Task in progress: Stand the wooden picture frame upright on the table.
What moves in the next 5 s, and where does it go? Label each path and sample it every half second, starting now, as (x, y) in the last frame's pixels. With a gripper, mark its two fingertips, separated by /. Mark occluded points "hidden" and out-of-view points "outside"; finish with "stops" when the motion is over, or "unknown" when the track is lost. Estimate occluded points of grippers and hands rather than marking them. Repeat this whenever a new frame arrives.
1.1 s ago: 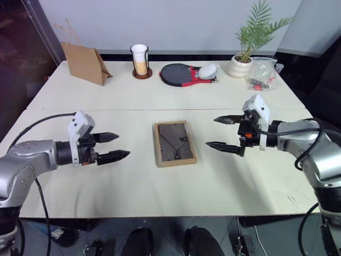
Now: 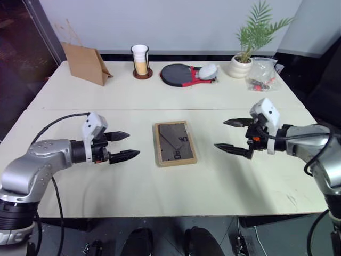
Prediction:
wooden picture frame: (175, 143) (175, 143) (173, 144) (165, 153) (166, 154) (161, 155) (158, 154) (160, 149) (160, 135) (162, 127) (162, 126)
left gripper: (130, 135)/(140, 152) (142, 140)/(143, 140) (154, 150)/(155, 150) (145, 159)/(146, 158) (128, 156)/(140, 168) (148, 161)/(152, 158) (149, 159)/(154, 155) (151, 159)/(156, 156) (152, 147)/(155, 142) (154, 140)/(158, 135) (153, 139)/(157, 134)
right gripper: (223, 123)/(214, 145) (203, 133)/(202, 132) (190, 143)/(190, 143) (183, 153)/(183, 153) (186, 155)/(186, 155) (182, 159)/(181, 159) (177, 161)/(176, 160) (180, 153)/(179, 152) (176, 129)/(171, 138) (162, 111)/(154, 130) (161, 110)/(150, 130)

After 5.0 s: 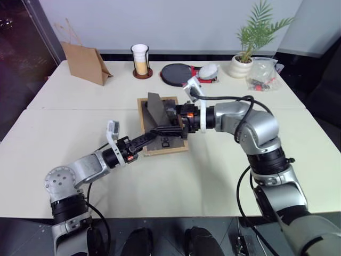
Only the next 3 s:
wooden picture frame: (162, 126) (163, 125) (162, 123) (165, 126) (168, 126) (173, 121) (172, 120)
left gripper: (153, 139)/(157, 134) (155, 138)/(159, 132) (154, 135)/(158, 130) (156, 139)/(160, 134) (148, 138)/(154, 137) (127, 132)/(136, 140) (120, 130)/(132, 140)
right gripper: (161, 110)/(150, 130) (176, 102)/(166, 126) (195, 85)/(192, 114) (174, 102)/(176, 114) (170, 112)/(171, 117) (175, 129)/(174, 134) (176, 137)/(174, 143)

